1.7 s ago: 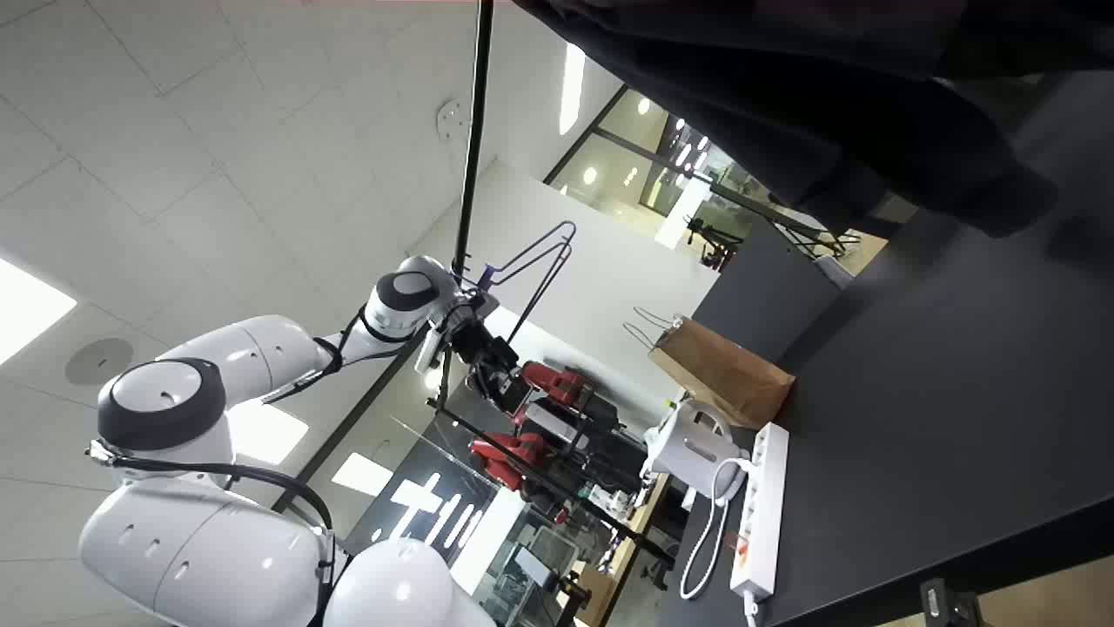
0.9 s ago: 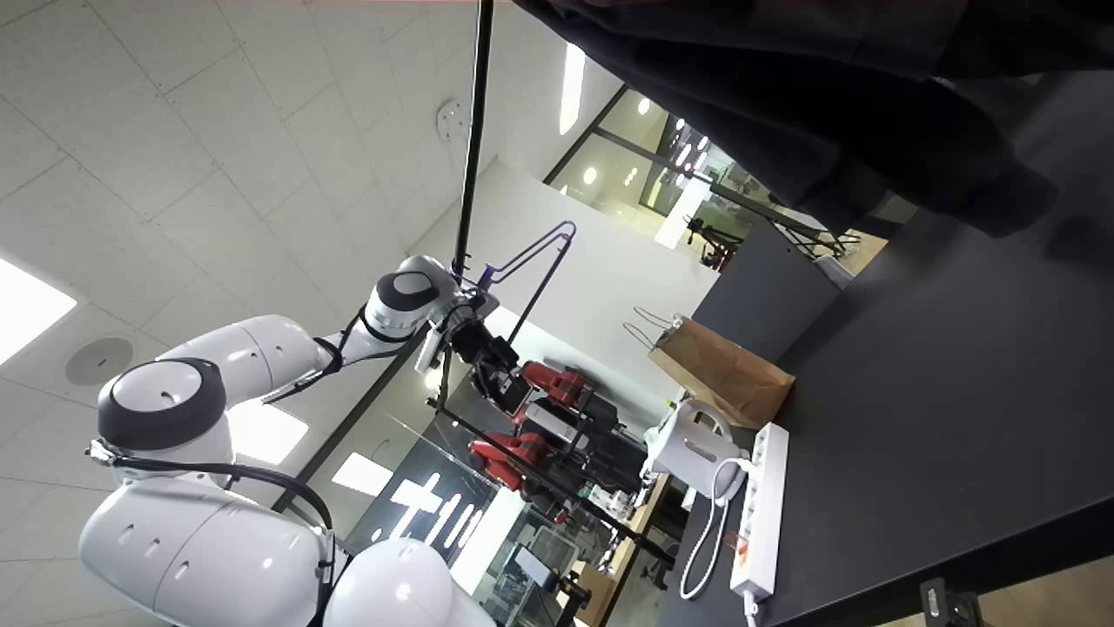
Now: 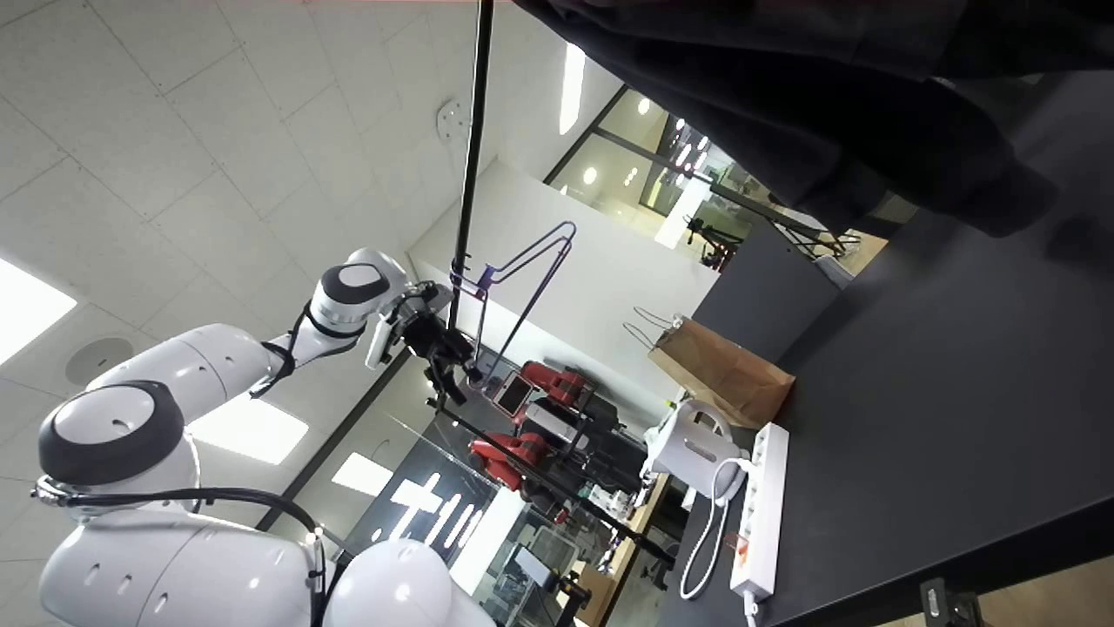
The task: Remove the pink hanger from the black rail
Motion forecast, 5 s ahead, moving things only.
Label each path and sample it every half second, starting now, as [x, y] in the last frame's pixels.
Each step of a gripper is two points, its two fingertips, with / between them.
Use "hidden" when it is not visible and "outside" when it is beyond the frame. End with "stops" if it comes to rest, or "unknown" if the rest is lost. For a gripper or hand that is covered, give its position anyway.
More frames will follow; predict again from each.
gripper: [480, 380]/[465, 403] [473, 370]/[460, 387] [472, 362]/[464, 378] [459, 354]/[459, 375] [459, 345]/[458, 365] [467, 342]/[462, 362] [479, 342]/[473, 361] [482, 341]/[476, 359] [477, 333]/[472, 352] [478, 328]/[473, 346] [486, 330]/[483, 340]

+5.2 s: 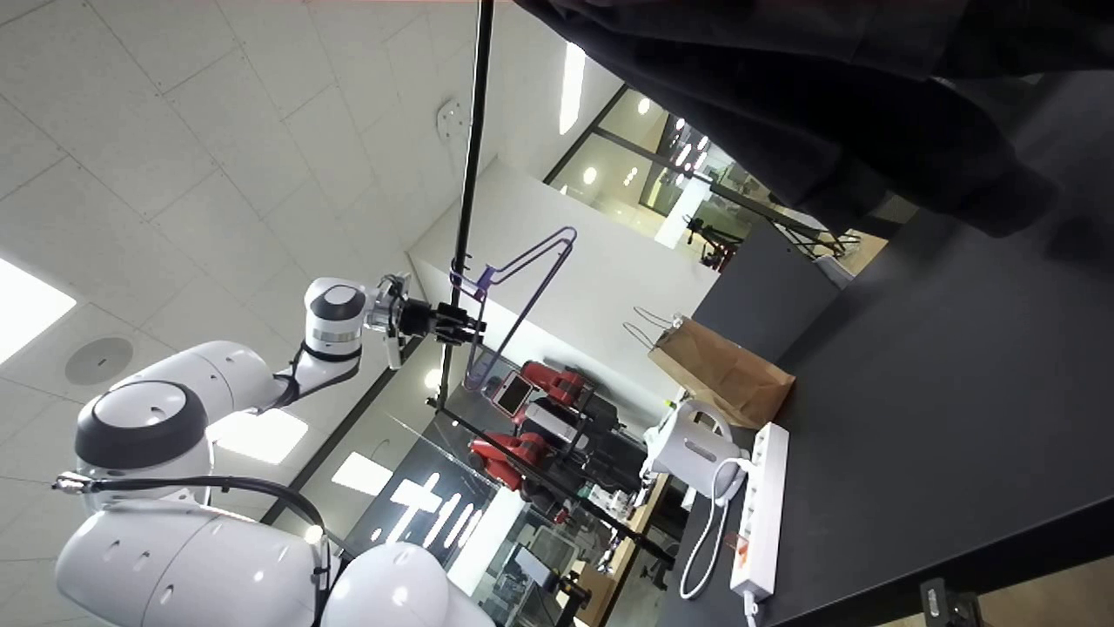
pink hanger: [513, 307] [513, 307] [508, 313] [505, 313] [491, 324] [459, 353] [431, 372] [412, 381] [435, 359] [489, 314] [549, 276]
gripper: [485, 327]/[482, 340] [486, 325]/[483, 337] [488, 328]/[487, 330] [486, 327]/[486, 329] [467, 337]/[466, 339] [432, 362]/[431, 364] [409, 374]/[407, 377] [386, 381]/[385, 383] [392, 367]/[391, 369] [457, 317]/[457, 319] [530, 275]/[530, 277]

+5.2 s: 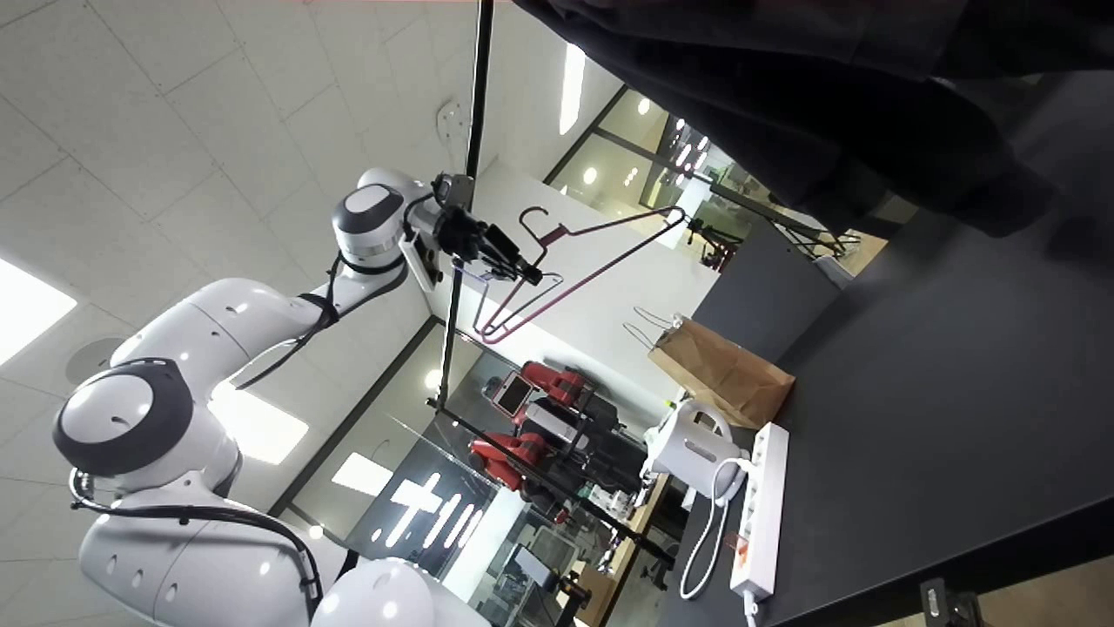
pink hanger: [571, 265] [577, 270] [582, 275] [597, 281] [649, 290] [688, 298] [721, 296] [755, 294] [790, 293] [796, 294] [805, 300]
gripper: [539, 276]/[540, 279] [534, 275]/[534, 277] [540, 281]/[540, 283] [559, 293]/[559, 295] [612, 302]/[612, 305] [639, 308]/[638, 310] [643, 302]/[643, 305] [701, 301]/[700, 303] [771, 320]/[769, 323] [763, 314]/[762, 317] [772, 316]/[771, 318]

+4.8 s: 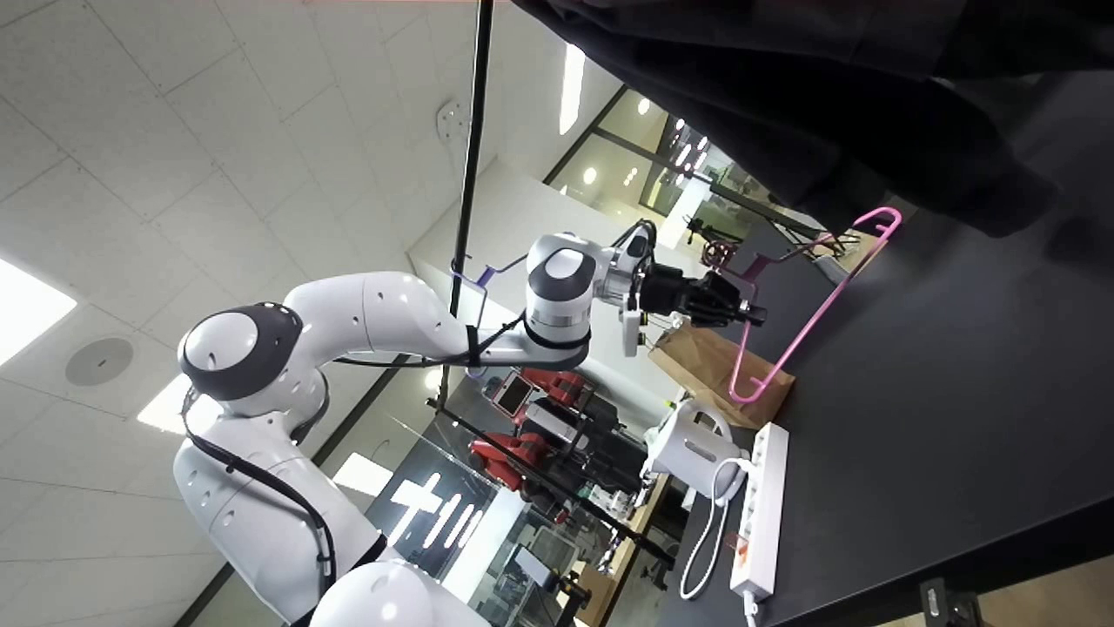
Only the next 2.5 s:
pink hanger: [796, 294] [820, 309] [845, 324] [869, 338] [917, 343] [917, 343]
gripper: [766, 315]/[764, 318] [791, 327]/[789, 329] [834, 352]/[831, 354] [854, 361]/[852, 364] [863, 364]/[853, 378] [818, 352]/[803, 383]

